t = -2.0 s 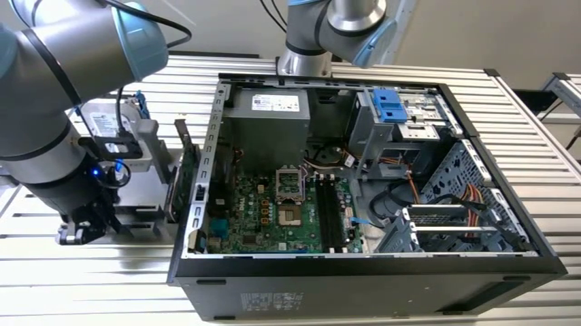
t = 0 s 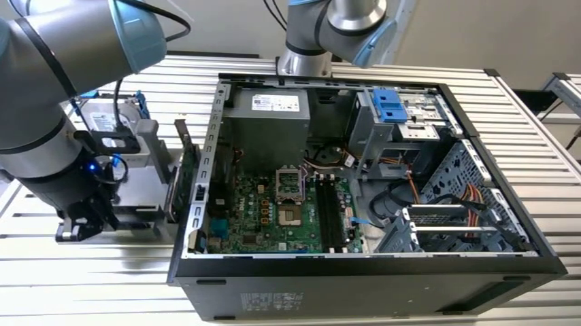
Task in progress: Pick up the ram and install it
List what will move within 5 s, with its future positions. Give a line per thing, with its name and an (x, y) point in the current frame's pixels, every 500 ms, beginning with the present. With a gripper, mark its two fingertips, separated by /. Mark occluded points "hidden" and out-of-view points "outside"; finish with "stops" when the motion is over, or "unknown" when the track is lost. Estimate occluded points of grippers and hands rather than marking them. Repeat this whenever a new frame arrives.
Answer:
RAM stick: (107, 225) (105, 223) (103, 220) (101, 217) (100, 216) (98, 214) (97, 213) stops
gripper: (110, 227)/(110, 227) (109, 225)/(109, 225) (106, 221)/(106, 221) (105, 219)/(105, 219) (103, 217)/(103, 217) (102, 215)/(102, 215) (100, 214)/(100, 214) stops

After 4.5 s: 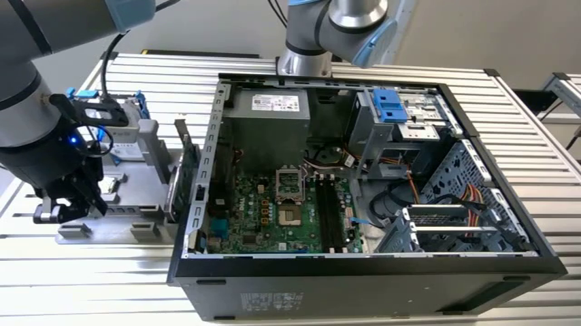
RAM stick: (94, 211) (94, 210) (93, 210) (93, 209) (92, 208) (90, 207) (89, 205) (88, 203) (86, 202) stops
gripper: (98, 211)/(98, 211) (98, 211)/(98, 211) (98, 211)/(98, 211) (98, 210)/(98, 210) (96, 208)/(96, 208) (95, 206)/(95, 206) (93, 205)/(93, 205) (92, 203)/(92, 203) (91, 202)/(91, 202) stops

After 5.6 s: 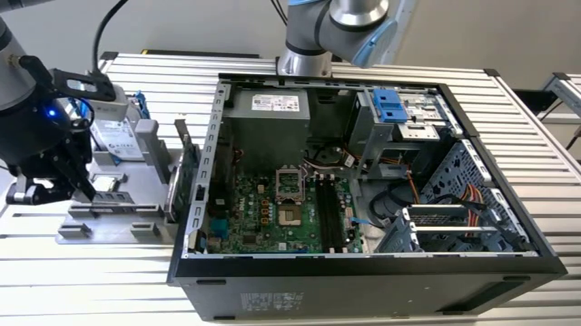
RAM stick: (82, 197) (80, 194) (77, 191) (75, 188) (72, 184) (69, 180) (65, 176) (62, 172) (59, 169) (56, 167) (54, 164)
gripper: (86, 196)/(86, 196) (85, 194)/(85, 194) (83, 192)/(83, 192) (80, 188)/(80, 188) (77, 185)/(77, 185) (74, 181)/(74, 181) (70, 176)/(70, 176) (67, 172)/(67, 172) (65, 170)/(65, 170) (63, 167)/(63, 167) (60, 163)/(60, 163)

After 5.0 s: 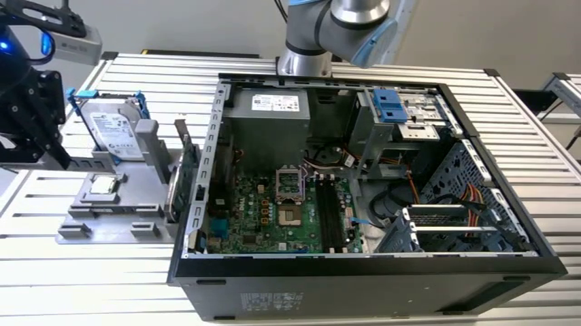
RAM stick: (54, 164) (50, 159) (46, 154) (42, 149) (39, 144) (38, 142) (37, 141) (36, 141) (39, 140) (44, 140) (50, 140)
gripper: (60, 163)/(60, 163) (56, 158)/(56, 158) (53, 154)/(53, 154) (51, 149)/(51, 149) (49, 144)/(49, 144) (46, 141)/(46, 141) (46, 141)/(46, 141) (48, 141)/(48, 141) (52, 141)/(52, 141) (56, 141)/(56, 141) (61, 141)/(61, 141)

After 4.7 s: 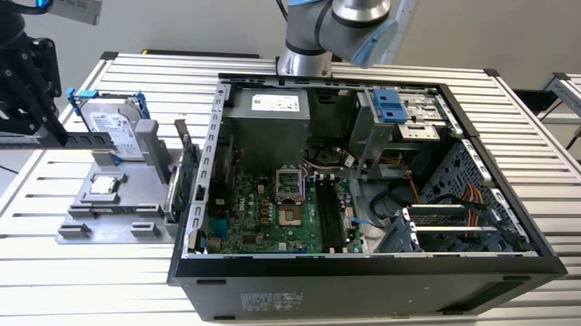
RAM stick: (46, 140) (52, 140) (57, 140) (62, 140) (68, 140) (74, 140) (81, 140) (87, 141) (94, 141) (101, 141) (109, 141)
gripper: (58, 141)/(58, 141) (64, 141)/(64, 141) (68, 141)/(68, 141) (73, 141)/(73, 141) (78, 141)/(78, 141) (84, 141)/(84, 141) (90, 141)/(90, 141) (97, 141)/(97, 141) (104, 142)/(104, 142) (113, 142)/(113, 142) (119, 142)/(119, 142)

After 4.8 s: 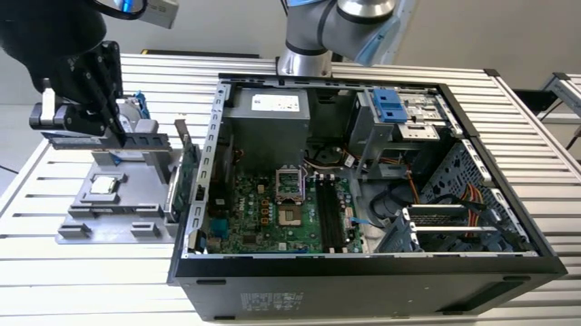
RAM stick: (106, 141) (112, 141) (119, 141) (125, 141) (132, 141) (139, 141) (145, 141) (150, 141) (155, 141) (160, 141) (164, 141)
gripper: (117, 142)/(117, 142) (123, 142)/(123, 142) (128, 142)/(128, 142) (136, 142)/(136, 142) (142, 142)/(142, 142) (148, 142)/(148, 142) (154, 142)/(154, 142) (159, 142)/(159, 142) (164, 142)/(164, 142) (170, 142)/(170, 142) (175, 142)/(175, 142)

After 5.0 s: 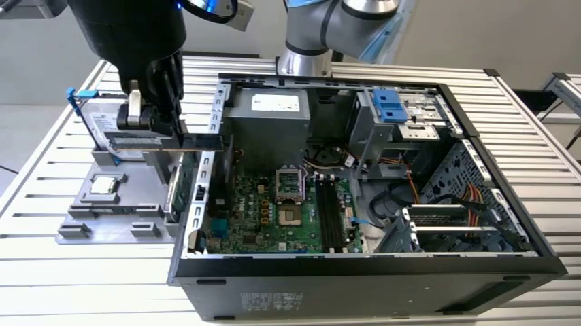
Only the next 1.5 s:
RAM stick: (164, 141) (169, 141) (175, 141) (179, 141)
gripper: (175, 142)/(175, 142) (180, 142)/(180, 142) (185, 142)/(185, 142) (190, 142)/(190, 142)

